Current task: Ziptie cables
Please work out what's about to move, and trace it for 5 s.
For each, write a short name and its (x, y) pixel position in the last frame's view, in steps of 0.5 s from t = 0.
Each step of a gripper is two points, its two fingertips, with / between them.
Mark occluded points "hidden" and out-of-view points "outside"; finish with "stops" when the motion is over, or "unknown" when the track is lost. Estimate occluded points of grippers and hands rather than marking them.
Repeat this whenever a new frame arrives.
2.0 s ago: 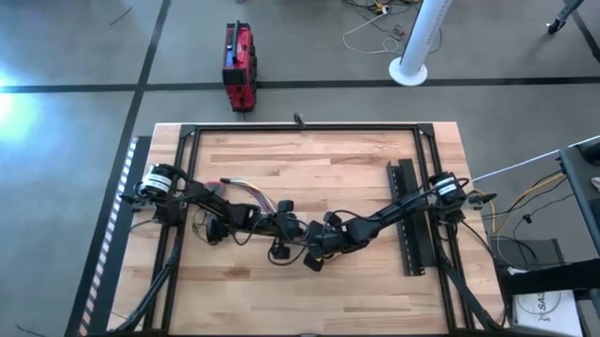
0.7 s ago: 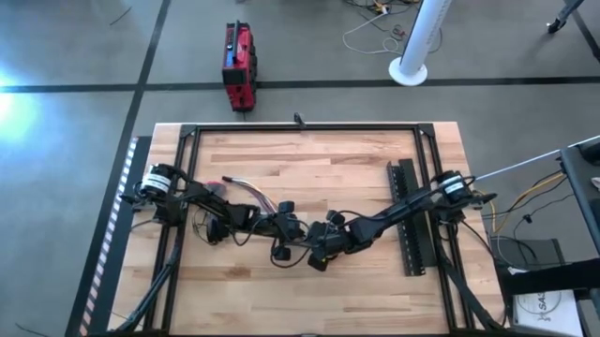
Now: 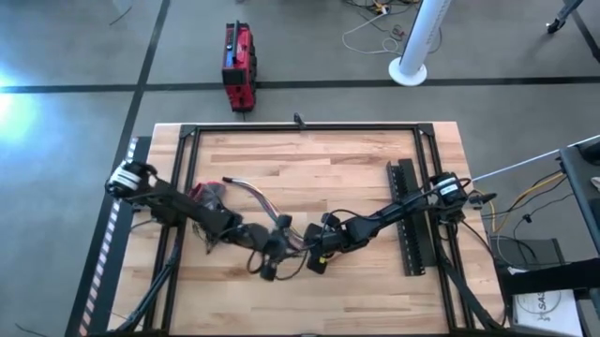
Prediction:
multicolored cable bundle: (269, 208) (279, 206) (324, 183) (359, 165) (377, 154) (378, 159) (372, 164) (364, 165) (369, 175) stops
black zip tie: (306, 246) (310, 252) (341, 213) (370, 171) (390, 148) (378, 160) (348, 184) (345, 163) (368, 168) (378, 166) (383, 160)
black slotted cable duct: (405, 219) (405, 219) (405, 219) (405, 219) (405, 220) (405, 226) (402, 236) stops
left gripper: (306, 250)/(304, 256) (287, 273)/(285, 277) stops
right gripper: (303, 238)/(302, 242) (318, 225)/(317, 228) (359, 189)/(357, 192) (390, 162)/(387, 165) (401, 152)/(398, 156) (396, 165)/(393, 168) (383, 175)/(380, 177) (376, 171)/(373, 174) (376, 182)/(373, 184) stops

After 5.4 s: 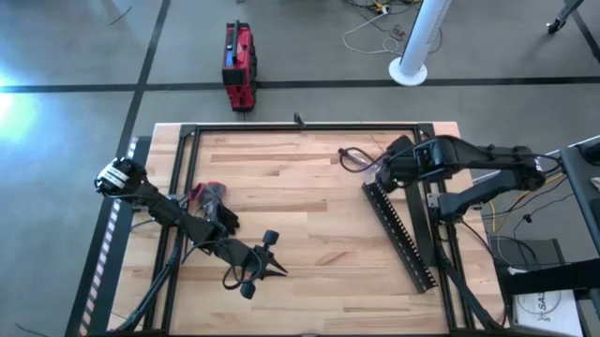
multicolored cable bundle: (372, 172) (366, 174) (366, 171) (367, 166) (368, 162) (364, 167) (363, 176) (364, 186) (355, 198) (312, 196) (285, 205)
black zip tie: (386, 155) (364, 182) (363, 185) (367, 182) (371, 178) (368, 206) (371, 224) (381, 247) (382, 265) (353, 253) (336, 256)
black slotted cable duct: (399, 236) (399, 236) (399, 236) (399, 236) (399, 236) (399, 236) (399, 236) (399, 239) (391, 244) (352, 232) (331, 228)
left gripper: (288, 272)/(286, 276) (288, 272)/(286, 276) (288, 272)/(286, 276) (288, 272)/(286, 276) (288, 272)/(286, 276) (288, 272)/(286, 276) (288, 272)/(286, 276) (290, 273)/(288, 277) (298, 275)/(296, 279) (297, 268)/(295, 272) (290, 240)/(290, 246)
right gripper: (382, 179)/(379, 182) (375, 184)/(371, 186) (376, 179)/(373, 180) (380, 171)/(377, 172) (385, 163)/(381, 163) (378, 174)/(375, 175) (378, 190)/(374, 191) (383, 212)/(380, 213) (379, 232)/(375, 234) (342, 223)/(338, 226) (325, 221)/(323, 224)

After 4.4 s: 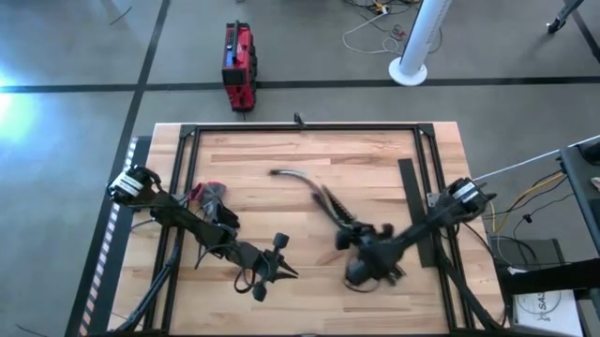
multicolored cable bundle: (319, 194) (284, 204) (288, 207) (292, 210) (291, 213) (290, 217) (288, 220) (289, 222) (292, 225) (302, 232) (313, 238)
black zip tie: (357, 252) (336, 256) (337, 260) (337, 263) (336, 259) (333, 259) (333, 258) (337, 257) (341, 257) (354, 264) (369, 277)
black slotted cable duct: (357, 233) (331, 227) (332, 231) (333, 233) (332, 233) (330, 234) (328, 234) (327, 235) (325, 238) (323, 240) (323, 243)
left gripper: (299, 274)/(297, 278) (288, 242)/(288, 248) (300, 232)/(299, 239) (311, 224)/(308, 232) (308, 223)/(305, 232) (299, 221)/(296, 232) (294, 221)/(290, 232) (291, 220)/(287, 232) (283, 221)/(280, 233) (276, 223)/(272, 233) (275, 225)/(271, 234)
right gripper: (346, 224)/(342, 227) (324, 220)/(322, 224) (326, 223)/(325, 227) (328, 226)/(326, 229) (329, 224)/(327, 228) (329, 223)/(327, 227) (327, 224)/(325, 227) (327, 224)/(325, 228) (330, 228)/(328, 232) (341, 236)/(339, 239) (356, 244)/(354, 247)

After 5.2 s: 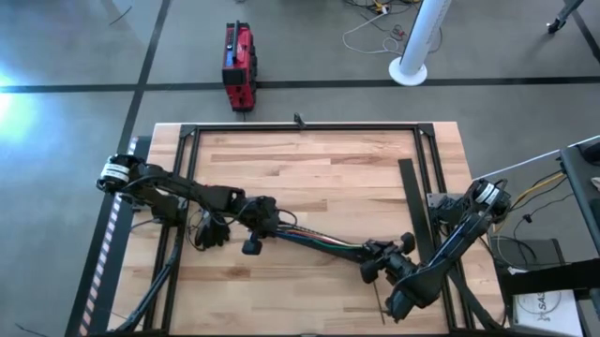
black zip tie: (374, 283) (367, 291) (364, 292) (364, 292) (363, 292) (365, 292) (367, 292) (368, 292) (369, 292) (371, 292) (378, 292)
left gripper: (276, 226)/(273, 234) (277, 226)/(274, 234) (277, 225)/(274, 233) (265, 224)/(263, 230) (255, 225)/(254, 229) (253, 226)/(252, 229) (251, 227)/(250, 230) (250, 227)/(249, 232) (254, 227)/(253, 233) (263, 225)/(262, 230) (268, 220)/(267, 224)
right gripper: (362, 246)/(360, 250) (363, 256)/(361, 260) (364, 257)/(362, 261) (374, 256)/(372, 262) (374, 257)/(372, 263) (367, 256)/(366, 262) (361, 256)/(359, 260) (359, 256)/(357, 261) (359, 256)/(357, 261) (359, 255)/(357, 259) (359, 251)/(357, 256)

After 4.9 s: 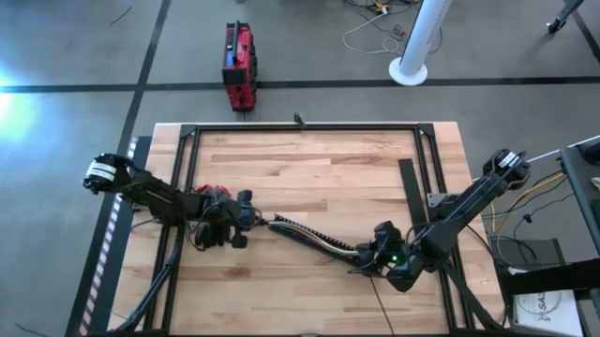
multicolored cable bundle: (314, 238) (319, 239) (322, 242) (324, 247) (325, 248) (326, 249) (329, 250) (331, 250) stops
black zip tie: (376, 292) (388, 293) (398, 290) (402, 284) (402, 280) (403, 278) (406, 279) (408, 281) (404, 287) (399, 294) (397, 296)
black slotted cable duct: (322, 241) (323, 242) (325, 245) (327, 248) (328, 249) (329, 250) (330, 251) stops
left gripper: (267, 221)/(266, 225) (272, 218)/(271, 222) (275, 224)/(273, 228) (280, 227)/(277, 236) (287, 226)/(283, 241) (301, 232)/(296, 248) (317, 242)/(313, 255) (320, 246)/(317, 256) (317, 246)/(315, 256) stops
right gripper: (358, 251)/(356, 256) (363, 254)/(361, 259) (367, 255)/(365, 261) (368, 255)/(367, 262) (368, 255)/(367, 261) (369, 255)/(367, 262) (370, 256)/(368, 262) (371, 256)/(369, 262) (376, 257)/(375, 263) (381, 258)/(380, 264) (387, 258)/(386, 263)

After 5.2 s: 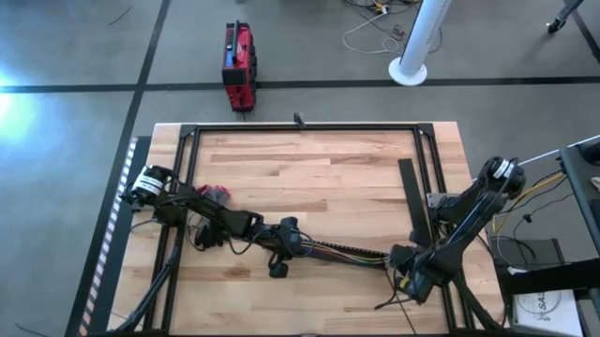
multicolored cable bundle: (335, 253) (335, 253) (330, 250) (326, 248) (322, 245) (322, 245) (320, 245) stops
black zip tie: (397, 296) (397, 296) (395, 291) (393, 287) (390, 283) (393, 282) (392, 282) (392, 282) (393, 281) (394, 282) (390, 291)
black slotted cable duct: (333, 254) (332, 253) (327, 250) (321, 247) (316, 243) (316, 244) stops
left gripper: (313, 246)/(310, 256) (313, 246)/(310, 256) (308, 244)/(305, 253) (303, 241)/(300, 251) (298, 239)/(295, 249) (292, 238)/(289, 252) (265, 238)/(260, 252) (251, 234)/(248, 243) (260, 241)/(258, 246) (271, 242)/(270, 246) (269, 241)/(268, 245)
right gripper: (390, 257)/(389, 263) (390, 256)/(389, 261) (391, 252)/(390, 258) (391, 249)/(390, 256) (392, 246)/(391, 253) (381, 248)/(379, 256) (358, 249)/(356, 258) (331, 247)/(329, 257) (322, 246)/(322, 253) (324, 245)/(323, 252) (321, 249)/(320, 256)

